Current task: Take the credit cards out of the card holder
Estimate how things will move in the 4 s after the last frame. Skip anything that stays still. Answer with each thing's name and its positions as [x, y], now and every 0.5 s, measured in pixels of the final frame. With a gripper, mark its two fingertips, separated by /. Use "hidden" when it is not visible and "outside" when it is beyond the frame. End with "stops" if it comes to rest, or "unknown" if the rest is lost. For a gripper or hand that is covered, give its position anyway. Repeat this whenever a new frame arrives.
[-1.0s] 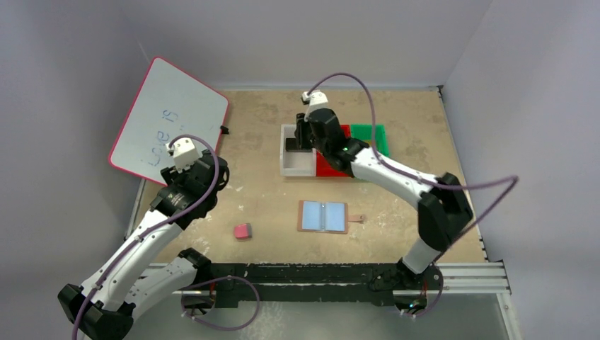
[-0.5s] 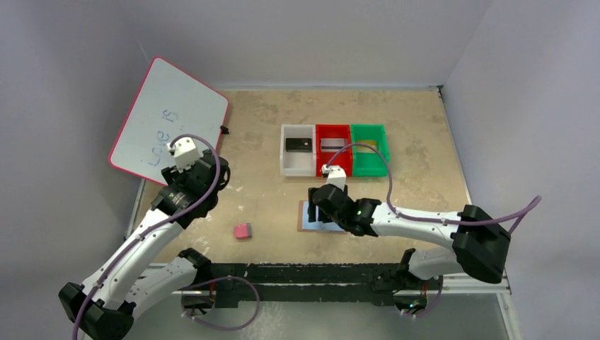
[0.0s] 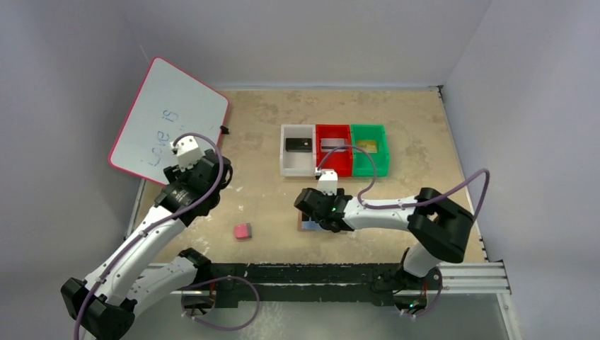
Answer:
robot's left gripper: [184, 182]/[209, 171] [185, 182]/[210, 171] [182, 180]/[208, 168] [180, 179]/[206, 165] [186, 173]/[212, 158] [189, 154]/[219, 141] [148, 117]/[180, 97] [151, 136]/[182, 117] [152, 142]/[183, 123]
robot's right gripper: [308, 211]/[330, 211] [307, 211]/[330, 210] [334, 171]/[363, 178] [372, 152]/[400, 164] [328, 137]/[355, 147] [354, 112]/[383, 114] [408, 83]/[445, 88] [398, 106]/[432, 111] [393, 109]/[426, 114]

